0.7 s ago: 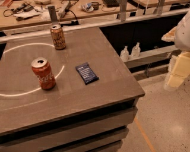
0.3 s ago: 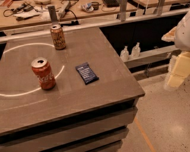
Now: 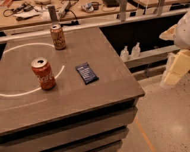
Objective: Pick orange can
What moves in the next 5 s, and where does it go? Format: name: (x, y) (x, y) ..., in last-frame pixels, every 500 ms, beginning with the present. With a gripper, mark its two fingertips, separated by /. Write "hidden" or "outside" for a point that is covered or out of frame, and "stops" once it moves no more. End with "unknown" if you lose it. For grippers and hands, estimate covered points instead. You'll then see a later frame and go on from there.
robot gripper: (165, 86)/(161, 36) (143, 68)/(148, 25) (121, 50)/(132, 15) (106, 38)/(120, 10) (105, 42)/(121, 13) (103, 50)/(119, 23) (97, 53)/(112, 27) (88, 54)/(103, 29) (80, 56)/(94, 31) (69, 53)/(85, 30) (61, 49)/(77, 27)

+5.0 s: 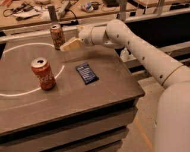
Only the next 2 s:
orange LaCroix can: (58, 37) (58, 37) (58, 37) (59, 35) (63, 30)
robot gripper: (61, 49)/(77, 27) (56, 47)/(72, 27) (53, 44)/(64, 29) (52, 40)/(60, 29) (57, 36)/(64, 26)

